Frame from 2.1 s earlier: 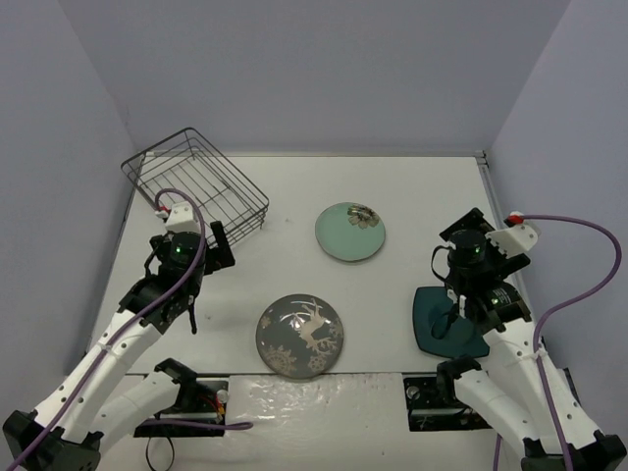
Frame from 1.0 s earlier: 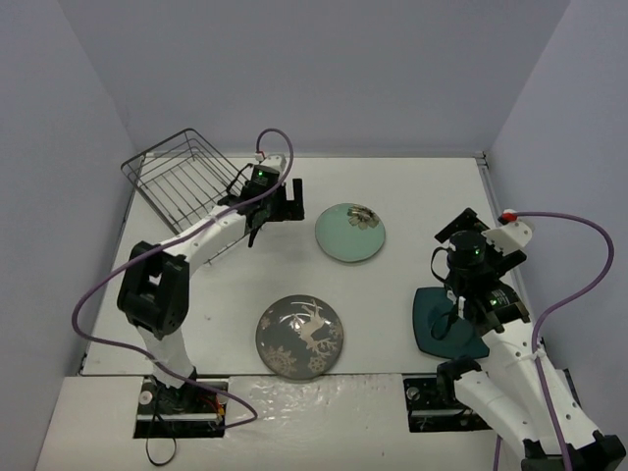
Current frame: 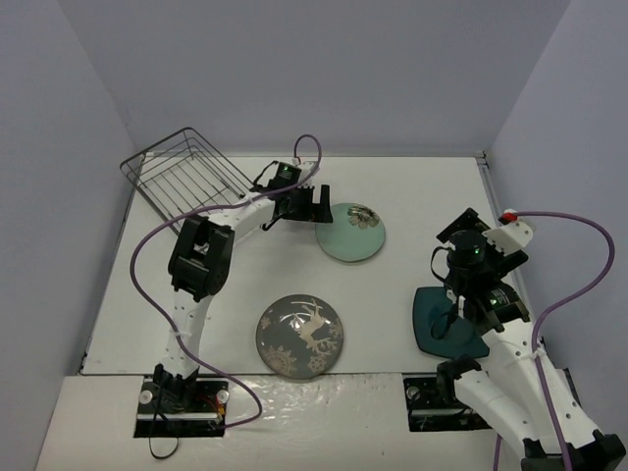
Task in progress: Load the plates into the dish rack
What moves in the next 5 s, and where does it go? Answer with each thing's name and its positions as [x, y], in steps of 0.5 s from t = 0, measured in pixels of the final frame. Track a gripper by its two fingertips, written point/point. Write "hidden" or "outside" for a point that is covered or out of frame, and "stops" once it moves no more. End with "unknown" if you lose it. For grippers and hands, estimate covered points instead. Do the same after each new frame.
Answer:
light green flower plate: [350, 232] [350, 232] [351, 232] [349, 229] [327, 206] [292, 184] [224, 161] [179, 173] [169, 192] [169, 197] [173, 206]
robot's left gripper: [306, 220]/[332, 222] [317, 229]/[337, 228] [322, 231]/[329, 230] [323, 228]/[325, 228] [305, 190]/[307, 190] [270, 167]/[273, 168] [186, 144]/[190, 144] [158, 160]/[161, 159] [146, 180]/[149, 179] [153, 179]/[155, 179] [158, 183]/[160, 183]

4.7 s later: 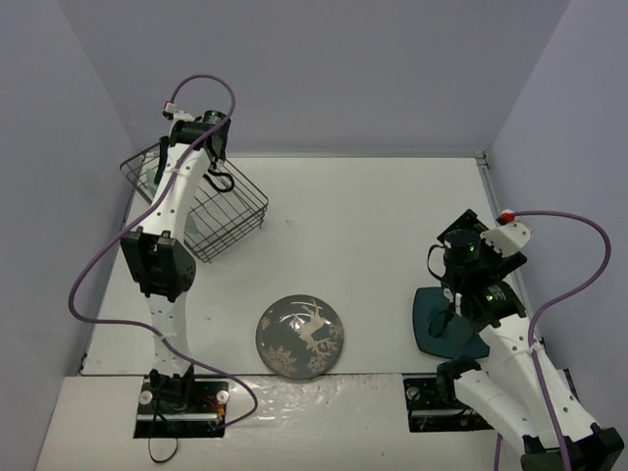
light green flower plate: [172, 201] [173, 211] [175, 218] stops
gray reindeer plate: [299, 337] [299, 337] [299, 337] [299, 337] [299, 337] [299, 337] [299, 337] [299, 337] [300, 337] [303, 336] [301, 319]
robot's left gripper: [156, 181]/[158, 181] [160, 187]/[162, 187] [150, 191]/[168, 190] [142, 187]/[178, 183] [235, 193]/[275, 201] [260, 291]/[292, 299] [245, 326]/[270, 317] [254, 337]/[276, 328] [261, 336]/[278, 329] [268, 333]/[271, 332] [268, 314]/[270, 313]
robot's right gripper: [461, 227]/[493, 255] [461, 227]/[493, 255] [463, 227]/[495, 255] [465, 227]/[497, 256] [434, 223]/[469, 244] [409, 224]/[443, 240] [403, 223]/[437, 238] [403, 223]/[436, 238] [404, 223]/[437, 238] [407, 223]/[441, 239] [411, 223]/[444, 240]

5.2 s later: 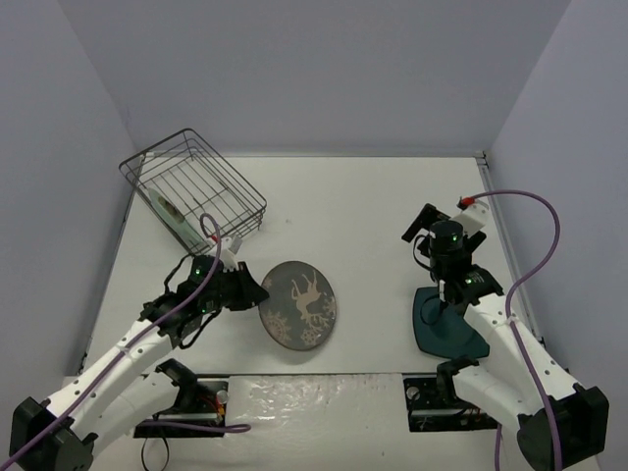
gray reindeer plate: [297, 305] [274, 238] [222, 184] [191, 182] [182, 183] [189, 190] [192, 194] [196, 201] stops
robot's left gripper: [264, 292]/[266, 292] [243, 231]/[246, 230] [201, 171]/[204, 170] [176, 160]/[179, 159] [166, 163]/[168, 162] [174, 170]/[177, 170] [175, 175]/[178, 174] [180, 185]/[182, 185] [165, 195]/[186, 189] [150, 185]/[185, 174] [225, 167]/[267, 167]
robot's right gripper: [414, 224]/[448, 241] [420, 223]/[453, 241] [426, 223]/[459, 242] [429, 224]/[463, 244] [427, 228]/[461, 247] [428, 228]/[462, 247] [428, 228]/[462, 248] [429, 229]/[463, 248] [429, 228]/[463, 248] [430, 230]/[464, 250] [468, 239]/[497, 267]

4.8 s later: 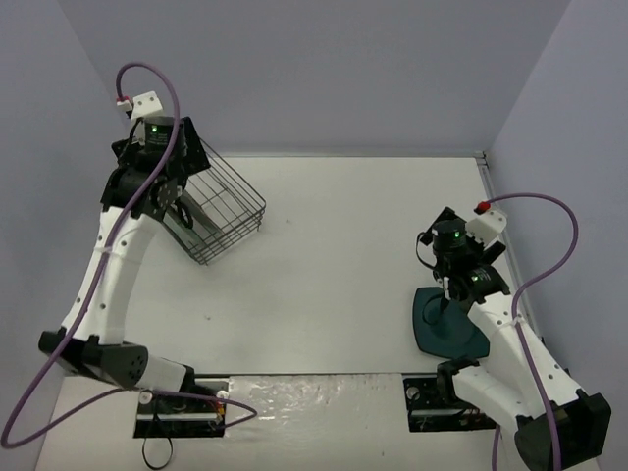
dark teal square plate: [451, 323] [451, 323] [451, 323] [451, 323] [451, 323] [454, 324] [455, 326] [428, 303] [400, 281] [356, 243] hidden
robot's left gripper: [152, 171]/[194, 156] [298, 205]/[331, 216] [379, 278]/[400, 285] [408, 289]/[431, 300] [414, 296]/[436, 306] [419, 302]/[435, 310] [423, 306]/[425, 307] [413, 302]/[416, 302] [375, 257]/[377, 256] [342, 221]/[345, 222] [263, 181]/[267, 182]
robot's right gripper: [440, 231]/[473, 254] [490, 246]/[516, 278] [497, 239]/[522, 273] [492, 238]/[519, 271] [490, 238]/[517, 270] [490, 239]/[517, 271] [492, 240]/[519, 272] stops

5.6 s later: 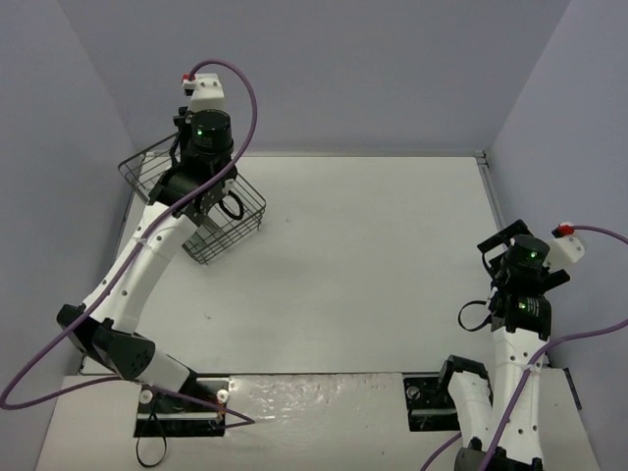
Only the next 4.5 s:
dark teal square plate: hidden hidden [201, 158] [203, 163] [207, 175] [211, 183] [210, 194] stops
robot's left gripper: [185, 133]/[188, 133] [196, 126]/[199, 125] [192, 135]/[194, 135] [195, 139]/[197, 138] [208, 155]/[210, 155] [211, 160]/[213, 160] [210, 166]/[219, 168] [189, 158]/[214, 156] [171, 167]/[214, 156] [158, 222]/[201, 207]
robot's right gripper: [496, 242]/[524, 274] [496, 243]/[523, 275] [495, 243]/[524, 275] [491, 242]/[520, 273] [490, 242]/[519, 273] [490, 242]/[519, 272] [490, 242]/[519, 272] [489, 242]/[518, 272] [484, 242]/[514, 271] [479, 242]/[508, 270]

